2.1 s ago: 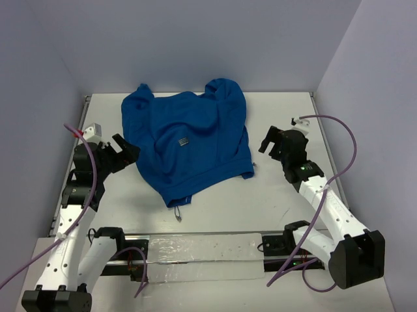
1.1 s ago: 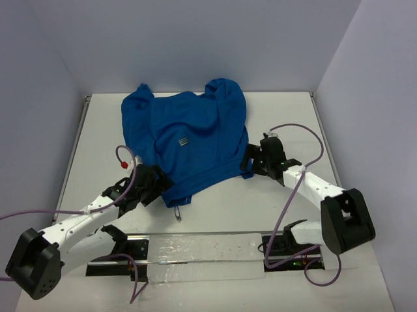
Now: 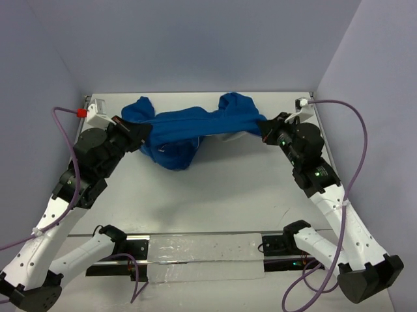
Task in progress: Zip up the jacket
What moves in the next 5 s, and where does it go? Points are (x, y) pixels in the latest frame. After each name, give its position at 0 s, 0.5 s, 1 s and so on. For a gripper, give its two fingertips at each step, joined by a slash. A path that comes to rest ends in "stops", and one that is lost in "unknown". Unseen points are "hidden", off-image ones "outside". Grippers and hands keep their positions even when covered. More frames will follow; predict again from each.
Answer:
blue jacket with grey lining: (191, 128) (195, 133) (196, 130) (203, 150) (200, 157) (193, 157) (190, 157) stops
robot's left gripper: (148, 124)/(148, 124) (149, 120)/(149, 120) (130, 98)/(130, 98) (123, 88)/(123, 88) (133, 83)/(149, 76) (137, 122)/(157, 114) (162, 180)/(182, 175) (161, 194)/(164, 193) (157, 178)/(157, 178) (161, 179)/(161, 179) (164, 179)/(166, 178)
robot's right gripper: (260, 122)/(260, 122) (264, 115)/(264, 115) (283, 100)/(283, 100) (290, 92)/(290, 92) (241, 88)/(261, 89) (235, 120)/(256, 121) (217, 174)/(233, 170) (217, 182)/(233, 180) (208, 169)/(224, 168) (193, 186)/(197, 186) (192, 188)/(203, 188)

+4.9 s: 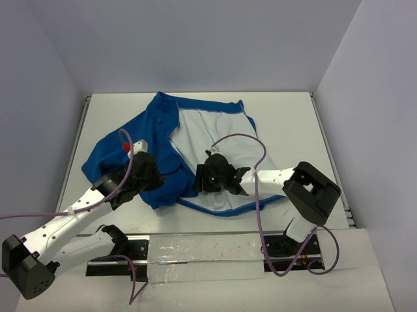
robot's left gripper: (164, 178)/(164, 178) (164, 178)/(171, 176) (177, 184)/(184, 181) (182, 187)/(188, 184) stops
robot's right gripper: (192, 189)/(202, 189) (190, 187)/(199, 186) (193, 184)/(193, 184) (195, 181)/(195, 181) (192, 185)/(198, 184) (192, 183)/(198, 182) (192, 181)/(197, 180) (191, 183)/(198, 182) (194, 185)/(200, 184) (194, 190)/(196, 190) (195, 192)/(196, 192)

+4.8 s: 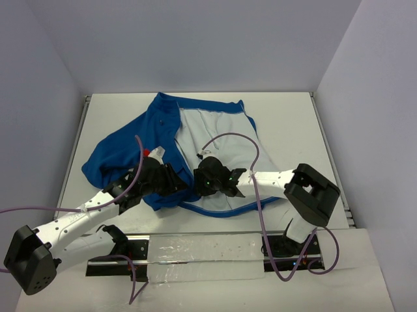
robot's left gripper: (182, 187)/(188, 185) (182, 190)/(189, 187) (185, 185)/(191, 181) (187, 185)/(188, 184) (185, 185)/(188, 183) (184, 184)/(184, 184) (183, 185)/(183, 185) (181, 177)/(181, 177) (180, 175)/(180, 175) (179, 175)/(179, 175) (175, 175)/(175, 175)
robot's right gripper: (193, 192)/(198, 191) (192, 187)/(192, 187) (187, 179)/(187, 179) (185, 179)/(185, 179) (184, 181)/(184, 181) (184, 181)/(184, 181) (203, 166)/(218, 164) (271, 180)/(284, 193) (270, 180)/(278, 194) (271, 181)/(276, 197) (263, 158)/(263, 158)

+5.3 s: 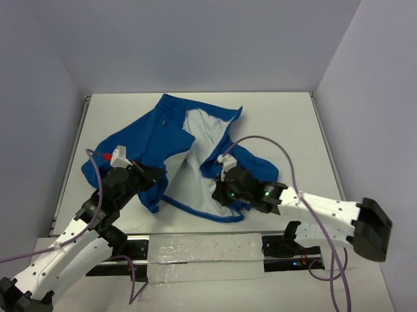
robot's right gripper: (214, 195)/(214, 195) (211, 199)/(223, 193) (225, 191)/(246, 190) (244, 186)/(244, 186) (241, 170)/(260, 173) (203, 190)/(206, 189) (193, 202)/(199, 198) (196, 199)/(201, 195) (199, 196)/(199, 196) (213, 195)/(213, 195) (211, 193)/(221, 189)

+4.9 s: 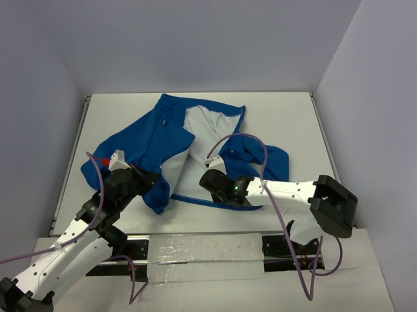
robot's left gripper: (158, 174)/(158, 174) (158, 174)/(158, 174) (163, 174)/(163, 174) (167, 171)/(167, 171) (165, 171)/(165, 171) (165, 172)/(165, 172) (171, 170)/(171, 170) (169, 169)/(169, 169) (167, 170)/(167, 170) stops
robot's right gripper: (215, 194)/(219, 192) (211, 191)/(222, 188) (209, 192)/(209, 192) (204, 195)/(209, 192) (225, 186)/(244, 186) (253, 183)/(253, 183) (248, 161)/(265, 164) (211, 193)/(221, 189) (215, 196)/(216, 196) (214, 196)/(220, 194) (224, 192)/(224, 192)

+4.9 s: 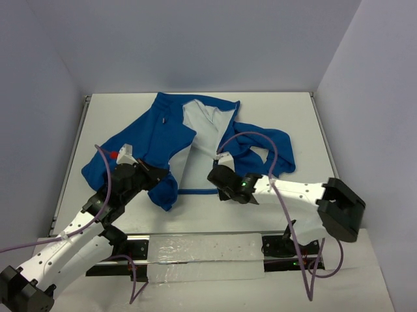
blue jacket with grey lining: (187, 149) (186, 150) (186, 151) (186, 153) (186, 154) (187, 155) (187, 156) (189, 158) (190, 159) stops
robot's left gripper: (166, 170)/(166, 170) (167, 168)/(167, 168) (177, 180)/(177, 180) (184, 174)/(184, 174) (188, 167)/(188, 167) (201, 169)/(201, 169) (206, 173)/(206, 173) (200, 171)/(200, 171) (191, 168)/(191, 168) stops
robot's right gripper: (223, 192)/(223, 192) (216, 201)/(216, 201) (215, 197)/(215, 197) (206, 184)/(206, 184) (210, 182)/(210, 182) (209, 179)/(209, 179) (211, 174)/(211, 174) (212, 172)/(212, 172) (211, 178)/(211, 178) (207, 183)/(207, 183) (204, 181)/(204, 181)

